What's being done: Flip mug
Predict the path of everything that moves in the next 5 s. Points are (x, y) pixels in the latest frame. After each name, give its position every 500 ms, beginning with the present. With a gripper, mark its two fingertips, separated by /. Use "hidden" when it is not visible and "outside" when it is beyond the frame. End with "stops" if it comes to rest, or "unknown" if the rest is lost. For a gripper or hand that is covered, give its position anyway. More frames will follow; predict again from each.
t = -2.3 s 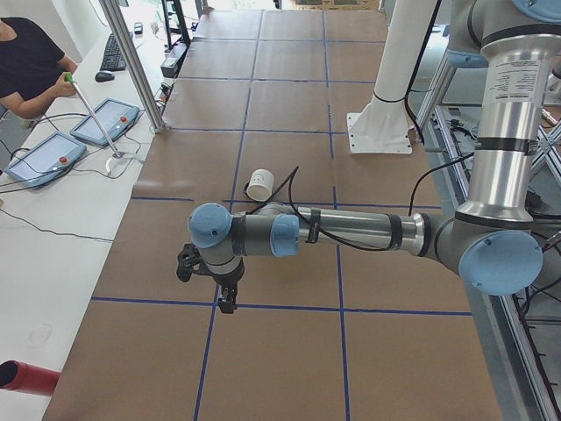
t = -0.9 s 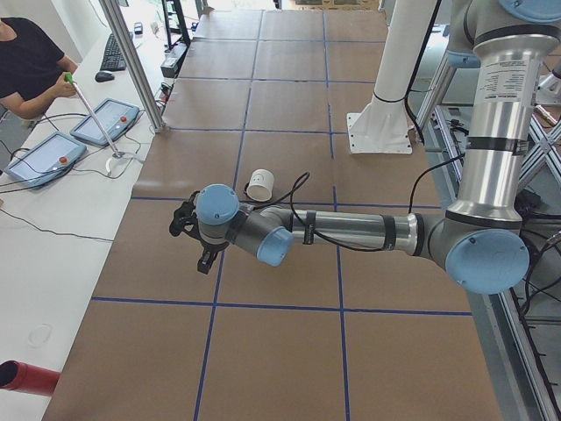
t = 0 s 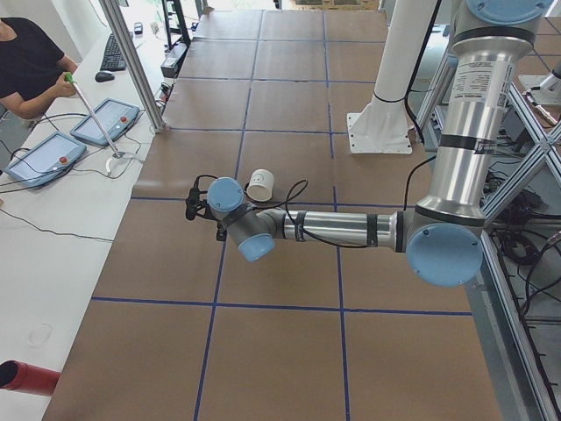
robot's left gripper: (223, 231)/(228, 205) (236, 222)/(238, 196) (248, 207)/(248, 183) (253, 199)/(253, 175) (256, 192)/(257, 170) (259, 189)/(259, 168) (259, 185)/(259, 172) (258, 182)/(259, 171) (259, 177)/(259, 170) (258, 172)/(258, 167) (259, 167)/(259, 165)

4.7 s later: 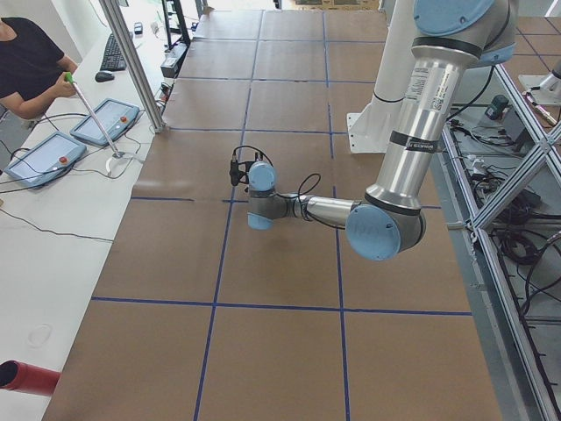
white mug with black handle: (259, 185) (259, 185) hidden hidden (254, 118) (260, 110) (262, 108) (264, 113) (269, 118) (274, 122) (274, 122)
robot's left gripper: (258, 171)/(258, 166) (259, 162)/(259, 161) (259, 144)/(259, 142) (256, 123)/(256, 121) (251, 106)/(251, 105) (260, 103)/(260, 101) (264, 103)/(264, 102) (268, 112)/(268, 111) (272, 115)/(273, 114) (274, 116)/(275, 114) (272, 113)/(276, 101)

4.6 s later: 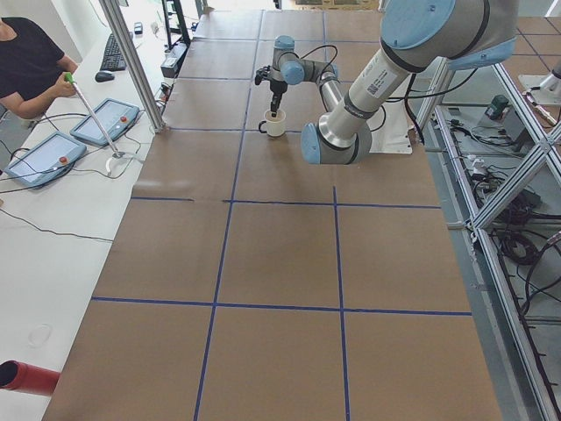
robot's left gripper: (274, 117)/(276, 113) (270, 111)/(275, 99) (256, 106)/(265, 93) (234, 121)/(247, 109) (212, 159)/(227, 144) (205, 232)/(218, 210) (213, 297)/(224, 268) (229, 319)/(236, 287) (243, 319)/(249, 287) stops

